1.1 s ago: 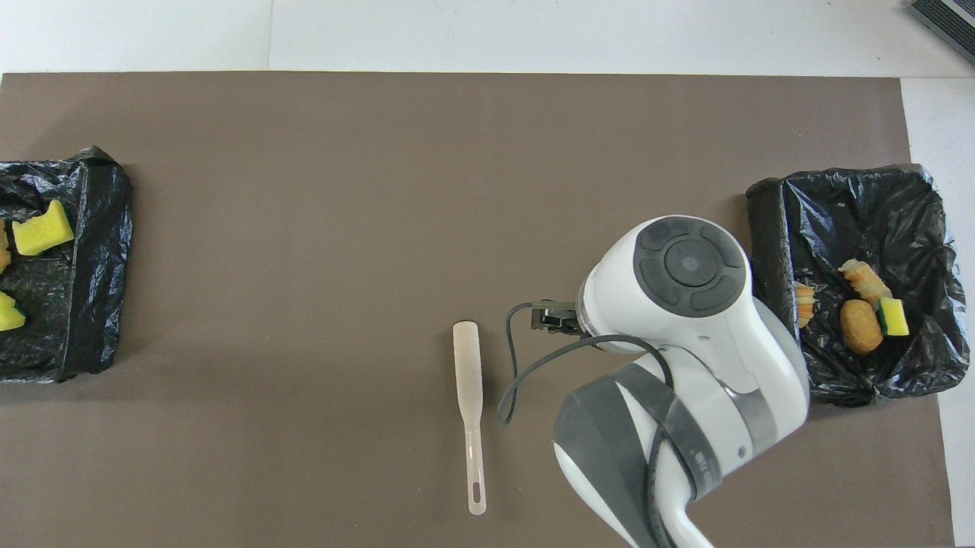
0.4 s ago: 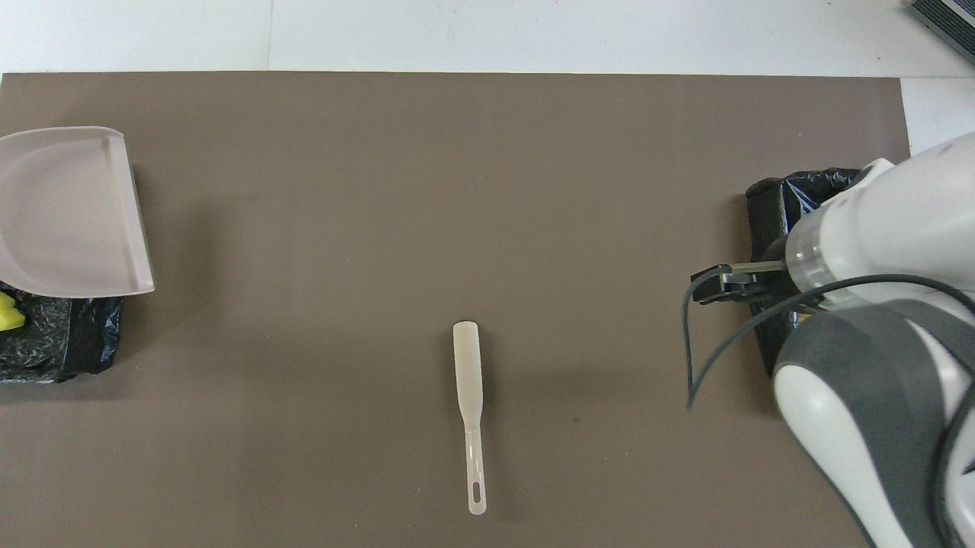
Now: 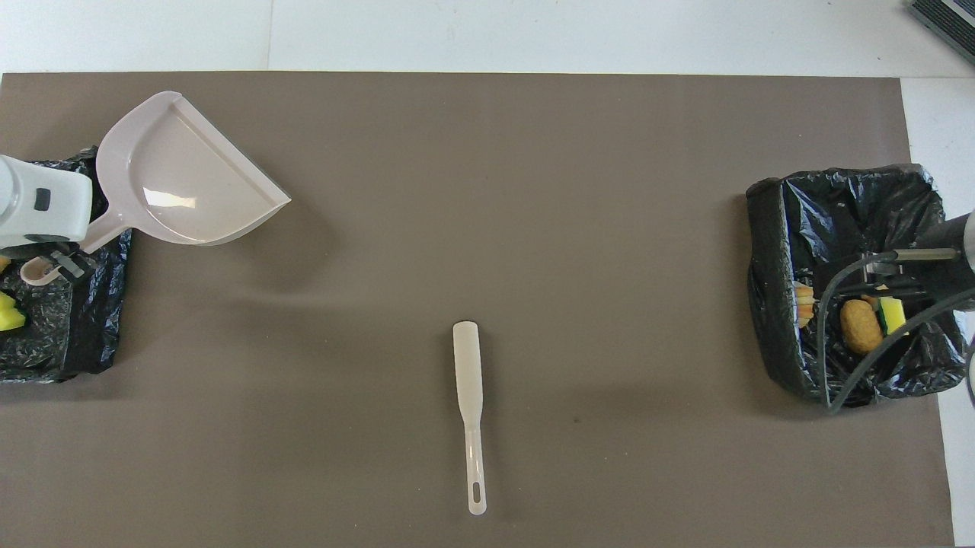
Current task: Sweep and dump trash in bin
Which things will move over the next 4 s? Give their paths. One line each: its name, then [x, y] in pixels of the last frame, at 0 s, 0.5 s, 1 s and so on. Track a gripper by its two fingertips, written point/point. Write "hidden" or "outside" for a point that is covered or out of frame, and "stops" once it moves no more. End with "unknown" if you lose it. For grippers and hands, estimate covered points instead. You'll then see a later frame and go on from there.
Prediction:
beige dustpan: [171, 183] [301, 167] [403, 162] [452, 168] [463, 172] stops
robot's left gripper: [102, 260]/[84, 245] [276, 244]/[256, 237] [410, 246]/[391, 244] [471, 250]/[452, 251] [467, 236]/[414, 239] [362, 205]/[301, 207] [188, 207]/[118, 204] [86, 230]/[8, 225] [98, 252]/[20, 245]
robot's right gripper: [909, 290]/[824, 288] [910, 284]/[822, 282] [930, 277]/[840, 274] [953, 279]/[864, 272] [944, 282]/[855, 277] [949, 282]/[860, 277] stops

